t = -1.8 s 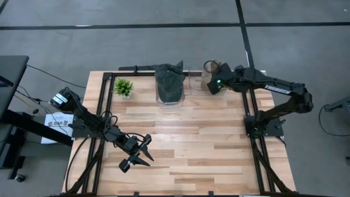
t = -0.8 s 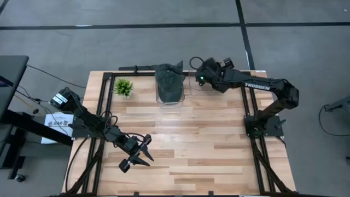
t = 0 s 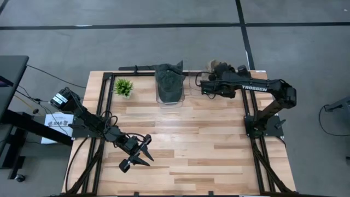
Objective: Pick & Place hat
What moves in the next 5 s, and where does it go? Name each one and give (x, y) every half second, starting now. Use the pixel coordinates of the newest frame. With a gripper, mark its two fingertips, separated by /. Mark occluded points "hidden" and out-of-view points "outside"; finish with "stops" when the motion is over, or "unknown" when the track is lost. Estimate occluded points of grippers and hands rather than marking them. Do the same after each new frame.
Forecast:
robot's left gripper: (153, 161)/(150, 165) (153, 161)/(150, 165) (153, 161)/(150, 165) (153, 161)/(150, 165) (153, 161)/(150, 165) (153, 161)/(150, 165) (153, 161)/(150, 165) (153, 162)/(150, 165) (153, 162)/(150, 165) (159, 152)/(157, 156) (161, 145)/(160, 150)
robot's right gripper: (230, 66)/(230, 66) (233, 69)/(233, 69) (232, 72)/(232, 72) (231, 73)/(231, 73) (234, 74)/(234, 74) (235, 76)/(235, 76) (234, 70)/(234, 70) (231, 74)/(231, 74) (206, 104)/(206, 104) (193, 136)/(193, 136) (209, 132)/(209, 132)

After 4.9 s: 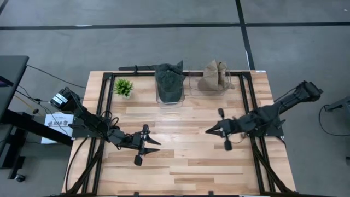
robot's left gripper: (161, 145)/(160, 149) (161, 145)/(160, 149) (160, 140)/(159, 145) (140, 128)/(139, 133) (137, 130)/(136, 133) (139, 128)/(138, 132) stops
robot's right gripper: (205, 133)/(205, 133) (219, 131)/(219, 131) stops

